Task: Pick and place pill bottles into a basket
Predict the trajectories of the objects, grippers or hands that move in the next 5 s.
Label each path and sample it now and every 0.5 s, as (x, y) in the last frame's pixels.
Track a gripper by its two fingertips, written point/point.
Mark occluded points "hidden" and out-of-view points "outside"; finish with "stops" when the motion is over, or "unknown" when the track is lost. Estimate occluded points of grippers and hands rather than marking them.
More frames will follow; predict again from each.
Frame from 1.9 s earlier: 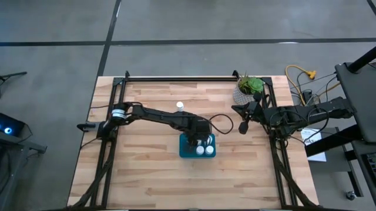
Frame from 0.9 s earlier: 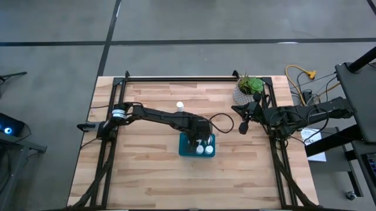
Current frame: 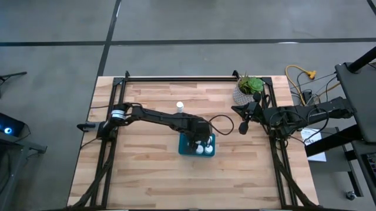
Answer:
robot's left gripper: (200, 136)/(197, 145) (201, 133)/(198, 142) (196, 125)/(193, 134) (193, 116)/(190, 125) (196, 114)/(192, 122) (192, 115)/(188, 123) (192, 111)/(188, 119) (190, 113)/(186, 121) (191, 113)/(188, 120) stops

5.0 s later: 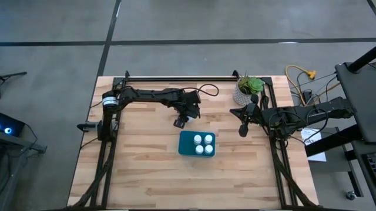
white pill bottle: (190, 117) (189, 117) (187, 121) (186, 132) (187, 138) stops
robot's left gripper: (191, 114)/(189, 119) (190, 114)/(188, 119) (189, 118)/(186, 123) (188, 127)/(186, 132) (190, 133)/(187, 139) (189, 137)/(187, 142) (190, 137)/(187, 142) (190, 135)/(187, 141) stops

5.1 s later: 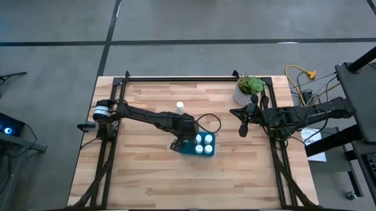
white pill bottle: (180, 108) (180, 108) hidden hidden (180, 108) (180, 108) (180, 108) (180, 108) (180, 108) (180, 108) (180, 117)
robot's left gripper: (190, 132)/(186, 142) (190, 126)/(186, 136) (186, 114)/(183, 124) (183, 100)/(182, 110) (180, 99)/(179, 109) (182, 98)/(181, 108) (182, 99)/(181, 108) (181, 102)/(180, 110) (182, 103)/(181, 108) (181, 103)/(180, 109) (182, 113)/(181, 119)

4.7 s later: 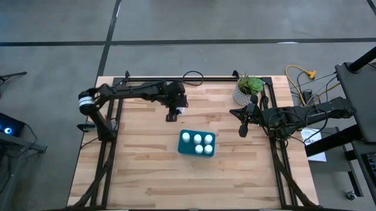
white pill bottle: (180, 109) (180, 125) (180, 138) (183, 143) (185, 146) (187, 147) hidden hidden hidden hidden hidden
robot's left gripper: (182, 106)/(181, 111) (183, 122)/(181, 128) (183, 134)/(181, 140) (187, 138)/(185, 145) (188, 142)/(185, 148) (189, 143)/(187, 148) stops

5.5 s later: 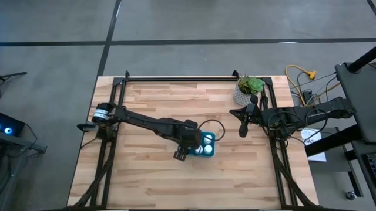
robot's left gripper: (194, 141)/(191, 149) (194, 137)/(191, 146) (186, 131)/(185, 137) (181, 126)/(181, 126) (174, 113)/(174, 113) (169, 115)/(169, 115) (169, 114)/(169, 114) (162, 110)/(162, 110) (147, 108)/(147, 108) (139, 109)/(139, 109) (134, 110)/(134, 110)
robot's right gripper: (230, 111)/(230, 111) (228, 116)/(228, 116) (226, 121)/(226, 121) (226, 120)/(226, 120) (226, 120)/(226, 120) (229, 118)/(229, 118) (239, 117)/(239, 117) (245, 110)/(245, 110) (268, 106)/(268, 106) stops

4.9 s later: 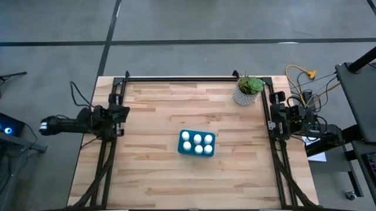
robot's left gripper: (134, 110)/(134, 110) (130, 111)/(130, 111) (136, 115)/(136, 115) (139, 116)/(139, 116) (147, 120)/(147, 120) (149, 125)/(149, 125) stops
robot's right gripper: (271, 107)/(271, 107) (269, 107)/(269, 107) (258, 110)/(258, 110) (246, 108)/(246, 108) (241, 112)/(241, 112) (239, 115)/(239, 115) stops

